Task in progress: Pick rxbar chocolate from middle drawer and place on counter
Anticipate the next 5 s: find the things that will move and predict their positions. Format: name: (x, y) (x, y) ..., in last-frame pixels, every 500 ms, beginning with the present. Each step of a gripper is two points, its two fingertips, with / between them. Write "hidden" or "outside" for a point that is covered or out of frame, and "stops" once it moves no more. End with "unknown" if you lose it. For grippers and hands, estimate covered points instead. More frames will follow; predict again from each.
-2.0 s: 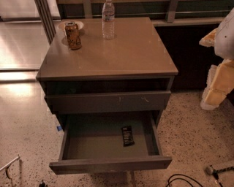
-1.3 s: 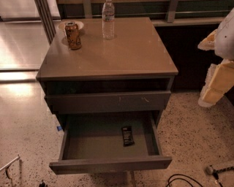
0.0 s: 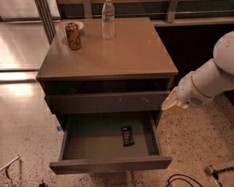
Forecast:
robot gripper: (163, 109)/(163, 105) (156, 118)/(155, 115) (149, 127)/(148, 124) (142, 137)/(141, 133) (141, 137)/(140, 134) (135, 137)/(134, 133) (129, 137)/(128, 133) (129, 137)/(128, 133) (129, 140)/(128, 136) (130, 146)/(130, 130) (131, 149)/(132, 126)

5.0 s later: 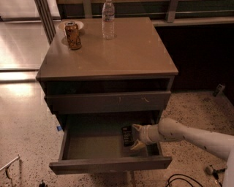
robot gripper: (131, 149)/(132, 126) (129, 145)/(132, 126) (128, 145)/(133, 123) (128, 147)/(134, 121) (126, 149)/(133, 121) (125, 149)/(131, 122) (124, 148)/(131, 122) (123, 145)/(128, 125) (123, 142)/(126, 127) (122, 143)/(125, 127) (121, 145)/(124, 128)

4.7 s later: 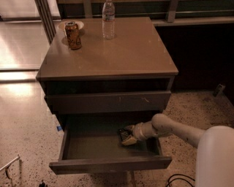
black rxbar chocolate: (125, 137) (124, 138) (124, 136) (123, 131) (121, 122) (118, 109) (118, 103) (117, 91) (117, 76) (117, 65) (117, 61)
robot gripper: (122, 144)/(124, 128) (121, 145)/(123, 128) (120, 144)/(122, 126) (119, 139)/(121, 120) (117, 131)/(120, 111) (114, 118)/(117, 97) (112, 112)/(117, 91) (110, 101)/(116, 80) (110, 86)/(117, 65) (110, 74)/(117, 54) (109, 69)/(117, 51)

